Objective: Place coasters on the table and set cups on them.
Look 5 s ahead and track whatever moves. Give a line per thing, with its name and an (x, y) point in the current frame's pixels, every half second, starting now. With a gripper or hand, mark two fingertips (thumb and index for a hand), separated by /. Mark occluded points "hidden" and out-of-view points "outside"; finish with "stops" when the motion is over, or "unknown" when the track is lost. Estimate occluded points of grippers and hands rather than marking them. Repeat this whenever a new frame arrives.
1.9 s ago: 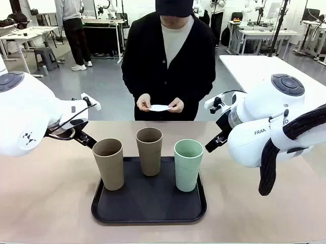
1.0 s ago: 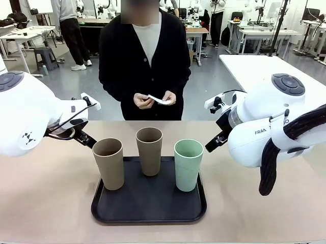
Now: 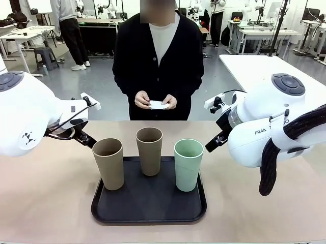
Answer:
white scalloped coaster: (158, 105) (159, 107) (156, 109) (153, 110) (152, 110) (153, 109) (154, 108) (154, 108) (126, 113) (98, 118) (61, 143)
white scalloped coaster: (158, 106) (160, 107) (158, 109) (154, 110) (153, 110) (154, 109) (156, 108) (155, 108) (156, 108) (157, 108) (161, 108)
hand on the left: (148, 100)/(150, 104) (149, 103)/(150, 107) (149, 105)/(146, 110) (145, 107)/(142, 112) (146, 107)/(142, 112) (148, 106)/(144, 112) (149, 105)/(146, 110) (149, 105)/(145, 110) (122, 110)/(116, 112) (95, 115)/(87, 115) (59, 137)/(50, 135)
robot's left gripper: (97, 149)/(81, 138) (92, 131)/(74, 120) (40, 120)/(25, 107) (30, 125)/(16, 113) (22, 112)/(15, 119) outside outside outside stops
robot's right gripper: (227, 137)/(210, 147) (229, 125)/(211, 136) (246, 128)/(225, 143) (252, 132)/(230, 148) (269, 133)/(253, 127) (282, 144)/(277, 128) (301, 154)/(297, 136) (307, 154)/(302, 137) stops

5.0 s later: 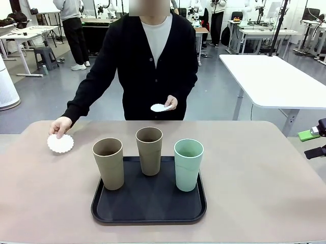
white scalloped coaster: (161, 108) (156, 108) (149, 109) (143, 110) (145, 111) (153, 111) stops
hand on the left: (59, 137)/(50, 135) (82, 132)/(74, 134) (112, 119)/(109, 122) (136, 110)/(136, 113) (138, 110)/(137, 114) (148, 111)/(145, 115) (152, 110)/(150, 114) (152, 110)/(150, 113) (151, 110)/(148, 114) stops
hand on the right: (165, 106)/(167, 109) (161, 106)/(163, 110) (154, 107)/(156, 110) (149, 108)/(151, 111) (150, 107)/(154, 112) (159, 108)/(162, 112) (164, 108)/(167, 112) stops
robot's left gripper: outside outside outside outside (10, 127)/(4, 141) (58, 133)/(50, 125) (59, 146)/(57, 132) (59, 145)/(58, 131) (58, 138)/(68, 122) (57, 160)/(75, 142) (67, 161)/(81, 143)

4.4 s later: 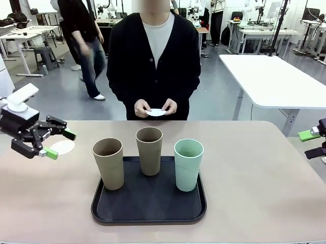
robot's left gripper: (57, 156)/(75, 138) (64, 162)/(79, 144) (70, 160)/(83, 142) (70, 160)/(83, 143) (77, 165)/(88, 147) (79, 168)/(90, 149) (88, 169)/(98, 151) (95, 173)/(105, 155) (101, 175)/(111, 157) (107, 175)/(117, 157) (112, 176)/(121, 160)

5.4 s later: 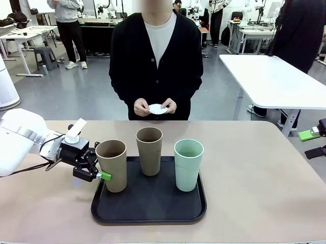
brown cup: (112, 166) (98, 151) (85, 136) (71, 121) (61, 110) (45, 106) (44, 113) (46, 120) (47, 124) (48, 124) (50, 124)
robot's left gripper: (115, 173)/(119, 166) (96, 166)/(107, 147) (74, 136)/(83, 118) (73, 135)/(82, 117) (66, 122)/(73, 107) (47, 114)/(50, 103) (46, 123)/(48, 113) (50, 132)/(53, 121) (50, 132)/(53, 121) (51, 133)/(54, 122) (53, 132)/(56, 121)

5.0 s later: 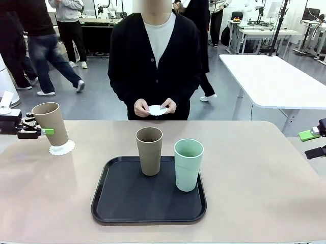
brown cup: (50, 124) (51, 126) (52, 128) (52, 129) (52, 130) stops
robot's left gripper: (53, 132)/(56, 121) (54, 135)/(56, 125) (55, 136)/(57, 125) (55, 136)/(57, 126) (55, 139)/(58, 128) (55, 139)/(58, 129) (54, 142)/(58, 130) (54, 142)/(58, 130) (53, 143)/(58, 131) (52, 145)/(57, 133) (50, 142)/(54, 130)

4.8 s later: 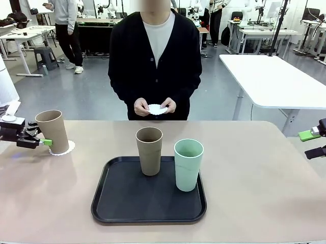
robot's left gripper: (51, 143)/(56, 132) (46, 142)/(51, 130) (45, 144)/(50, 132) (45, 145)/(50, 133) (40, 147)/(45, 135) (26, 141)/(31, 125) (16, 132)/(20, 112) (7, 147)/(13, 128) (10, 146)/(16, 128) (9, 147)/(16, 128) (11, 132)/(6, 118)

